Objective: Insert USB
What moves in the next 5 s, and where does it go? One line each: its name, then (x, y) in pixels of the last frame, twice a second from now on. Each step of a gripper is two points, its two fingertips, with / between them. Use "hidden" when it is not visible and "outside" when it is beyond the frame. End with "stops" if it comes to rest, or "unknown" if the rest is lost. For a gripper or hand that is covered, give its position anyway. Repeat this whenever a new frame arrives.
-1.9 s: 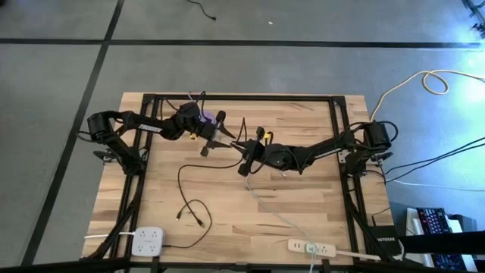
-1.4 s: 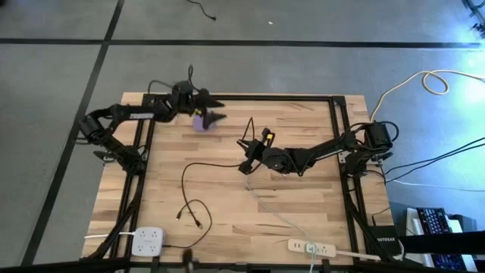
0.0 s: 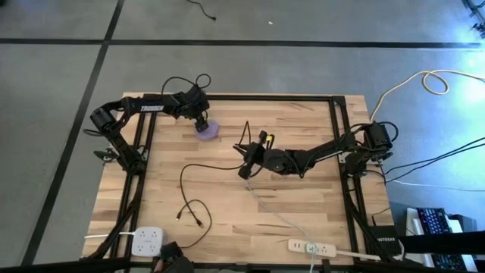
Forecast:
purple round speaker with strap: (206, 130) (205, 129) (204, 127) (206, 126) (212, 126) (217, 125) (222, 124) (224, 123) stops
black USB cable: (215, 168) (210, 165) (205, 162) (201, 160) (201, 160) (202, 160) (204, 159) (206, 160) stops
robot's left gripper: (200, 109)/(205, 120) (199, 110)/(204, 120) (189, 105)/(196, 114) (185, 108)/(192, 118) (194, 121)/(199, 131) (204, 120)/(207, 130) (209, 126)/(211, 136) (213, 124)/(216, 138) (212, 119)/(218, 133) (213, 118)/(219, 132) (208, 112)/(217, 125)
robot's right gripper: (234, 145)/(234, 145) (213, 138)/(213, 138) (208, 132)/(208, 132) (209, 133)/(209, 133) (208, 135)/(208, 135) (216, 131)/(216, 131) (215, 134)/(215, 134) (227, 133)/(227, 133) (225, 135)/(225, 135) stops

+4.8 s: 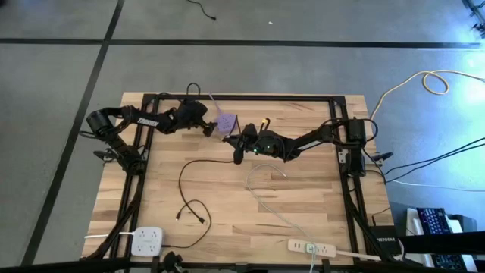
robot's left gripper: (207, 112)/(218, 123) (210, 113)/(219, 125) (213, 113)/(221, 127) (221, 116)/(227, 131) (223, 118)/(229, 132) (222, 116)/(227, 130) (224, 120)/(229, 135) (227, 122)/(231, 137) stops
robot's right gripper: (225, 137)/(225, 137) (224, 139)/(224, 139) (224, 139)/(224, 139) (224, 139)/(224, 139) (224, 141)/(224, 141) (224, 141)/(224, 141) (227, 133)/(227, 133) (238, 127)/(238, 127) stops

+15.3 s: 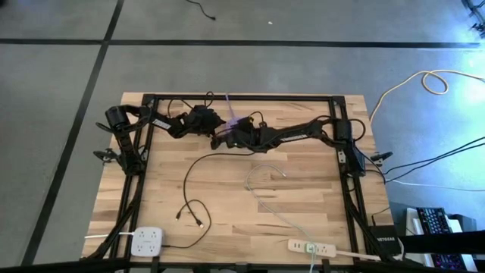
robot's right gripper: (243, 131)/(243, 131) (243, 130)/(243, 130) (243, 131)/(243, 131) (243, 134)/(243, 134) (248, 139)/(248, 139) (246, 141)/(247, 141) (247, 137)/(250, 135) (251, 142)/(253, 141) (241, 147)/(247, 144) (240, 144)/(246, 141) (241, 143)/(244, 141)

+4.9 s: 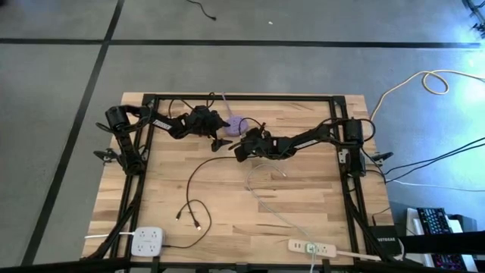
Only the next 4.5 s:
robot's right gripper: (240, 144)/(245, 141) (240, 143)/(240, 143) (242, 129)/(242, 129) (240, 131)/(240, 131) (239, 131)/(239, 131) (235, 143)/(235, 143) (245, 163)/(245, 163) (247, 153)/(248, 152) (246, 156)/(248, 150) (242, 150)/(243, 147)

